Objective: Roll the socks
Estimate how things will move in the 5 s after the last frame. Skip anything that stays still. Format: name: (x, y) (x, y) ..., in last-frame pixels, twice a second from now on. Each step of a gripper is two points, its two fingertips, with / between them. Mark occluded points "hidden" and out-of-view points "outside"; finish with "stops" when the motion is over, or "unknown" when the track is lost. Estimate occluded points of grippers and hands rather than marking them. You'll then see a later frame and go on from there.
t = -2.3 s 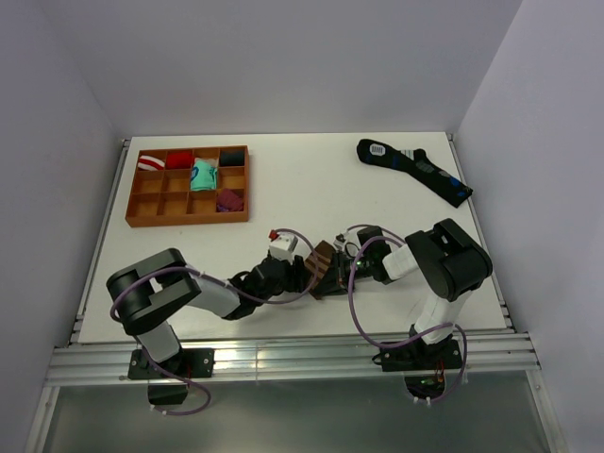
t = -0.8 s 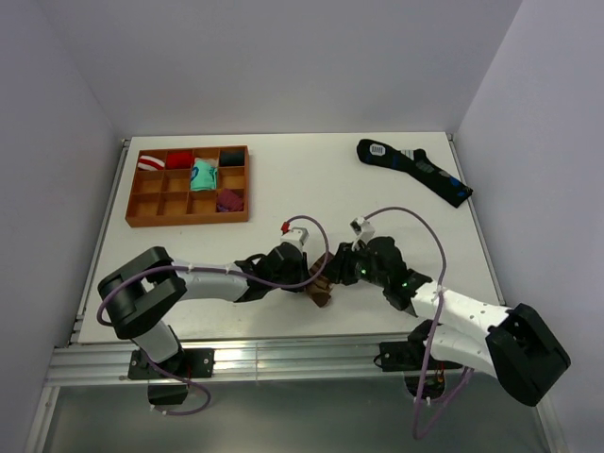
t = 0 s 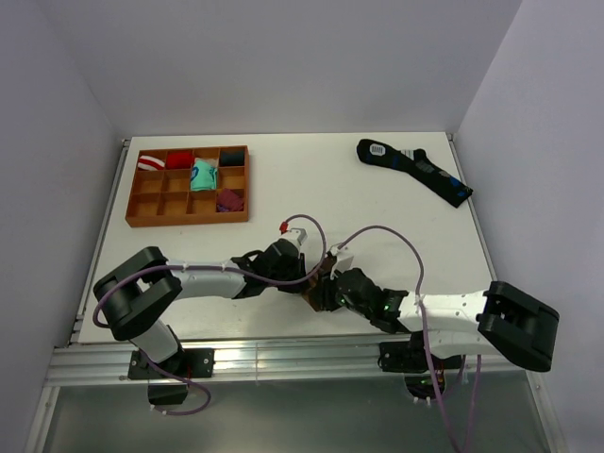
robot's left gripper: (304, 284)/(308, 285) (305, 284)/(308, 285) (305, 284)/(308, 285) (304, 284)/(308, 285) (292, 285)/(298, 285) (280, 281)/(289, 281) (283, 274)/(294, 275) (288, 278)/(301, 281) (288, 282)/(302, 288) (291, 286)/(304, 293) (298, 283)/(308, 288)
robot's right gripper: (309, 293)/(315, 290) (306, 298)/(315, 293) (301, 301)/(313, 295) (307, 297)/(310, 296) (302, 299)/(305, 298) (300, 296)/(303, 296) (305, 298)/(308, 299) stops

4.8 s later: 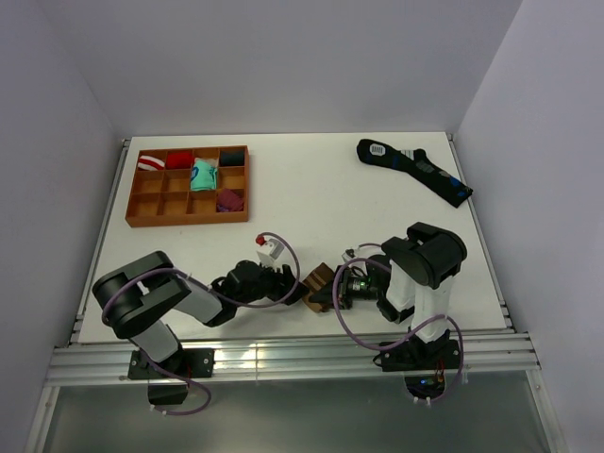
brown striped sock: (320, 287) (322, 287) (322, 284) (319, 282) (314, 286) (306, 293) (302, 296) (303, 295) (303, 291) stops
robot's left gripper: (296, 283)/(309, 289) (303, 284)/(308, 286) (307, 278)/(312, 279) (305, 279)/(310, 280) (297, 286)/(302, 287) (291, 291)/(295, 292) (289, 293)/(294, 293) (290, 293)/(295, 294) (287, 290)/(292, 290) (280, 285)/(289, 285) (276, 282)/(288, 282)
robot's right gripper: (310, 299)/(311, 300) (311, 298)/(312, 300) (315, 290)/(319, 292) (326, 274)/(335, 274) (309, 296)/(320, 291) (299, 307)/(312, 299) (293, 314)/(306, 304) (300, 308)/(302, 307) (303, 305)/(305, 304) stops

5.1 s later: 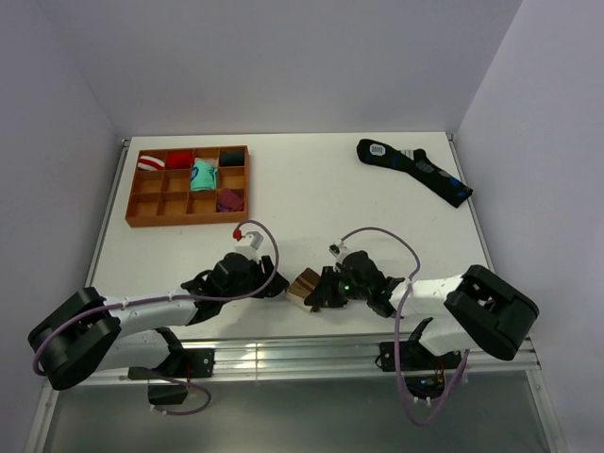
robot's left gripper: (276, 281)/(288, 282) (279, 281)/(293, 284) (284, 286)/(299, 291) (290, 286)/(302, 290) (299, 285)/(301, 285) (301, 282)/(303, 282) (297, 284)/(299, 284) (292, 288)/(294, 288) stops
robot's right gripper: (306, 302)/(308, 302) (308, 302)/(310, 302) (309, 302)/(311, 303) (310, 302)/(312, 302) (312, 301)/(313, 302) (316, 295)/(325, 296) (317, 294)/(329, 291) (302, 290)/(317, 283) (297, 305)/(312, 295) (301, 304)/(306, 301) (306, 303)/(309, 302)

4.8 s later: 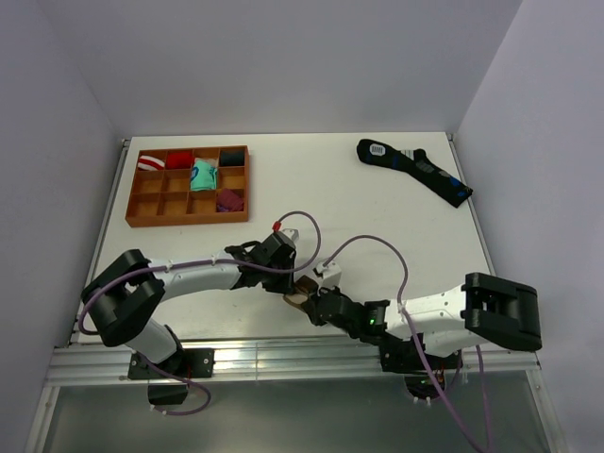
brown striped sock: (302, 293) (304, 293) (306, 293) (307, 293) (307, 293) (309, 292) (312, 289) (313, 287) (310, 290) stops
robot's left gripper: (291, 291)/(294, 291) (281, 285)/(293, 285) (278, 283)/(293, 283) (281, 282)/(295, 284) (284, 284)/(296, 287) (295, 281)/(301, 283) (304, 277)/(305, 277) (304, 279)/(305, 279) (303, 284)/(304, 284) stops
robot's right gripper: (304, 303)/(308, 302) (308, 301)/(311, 301) (309, 300)/(312, 301) (308, 300)/(311, 301) (308, 299)/(311, 300) (309, 299)/(311, 300) (308, 294)/(316, 297) (321, 285)/(333, 287) (314, 290)/(330, 286) (305, 298)/(323, 290) (303, 304)/(321, 293)

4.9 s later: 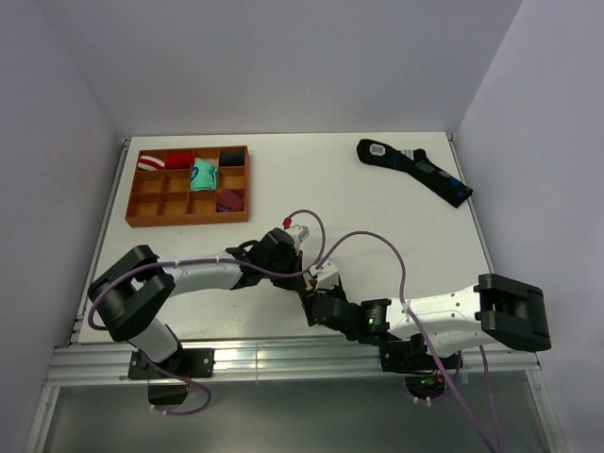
robot's left gripper: (303, 286)/(304, 286) (303, 287)/(304, 287) (304, 287)/(305, 287) (305, 286)/(306, 287) (305, 286)/(305, 286) (293, 281)/(303, 282) (282, 277)/(296, 277) (287, 284)/(300, 284) (290, 286)/(303, 284) (292, 283)/(305, 280) (299, 277)/(311, 273)
robot's right gripper: (303, 304)/(321, 293) (299, 303)/(318, 292) (301, 305)/(318, 296) (303, 304)/(319, 297) (306, 301)/(317, 297) (306, 297)/(314, 294) (306, 292)/(313, 291) (305, 289)/(312, 290) stops

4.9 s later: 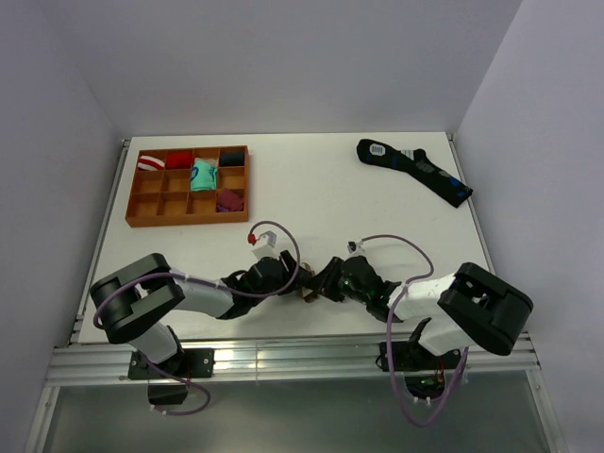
brown striped sock: (307, 283) (309, 279) (308, 278) (308, 278) (306, 278) (305, 278) (312, 280) (307, 282) (279, 263) (235, 212) (213, 195)
robot's left gripper: (298, 278)/(311, 274) (304, 272)/(314, 269) (301, 274)/(313, 271) (299, 275)/(312, 272) (305, 272)/(316, 269) (307, 271)/(314, 270) (312, 271)/(320, 269) (309, 272)/(317, 271) (278, 273)/(287, 271) (227, 205)/(234, 199) (204, 191)/(210, 185)
robot's right gripper: (307, 286)/(312, 289) (309, 283)/(313, 285) (310, 283)/(314, 286) (310, 283)/(314, 286) (305, 284)/(309, 286) (305, 283)/(309, 286) (312, 281)/(321, 285) (334, 286)/(348, 291) (342, 280)/(357, 284) (341, 273)/(357, 276) (340, 268)/(357, 269)

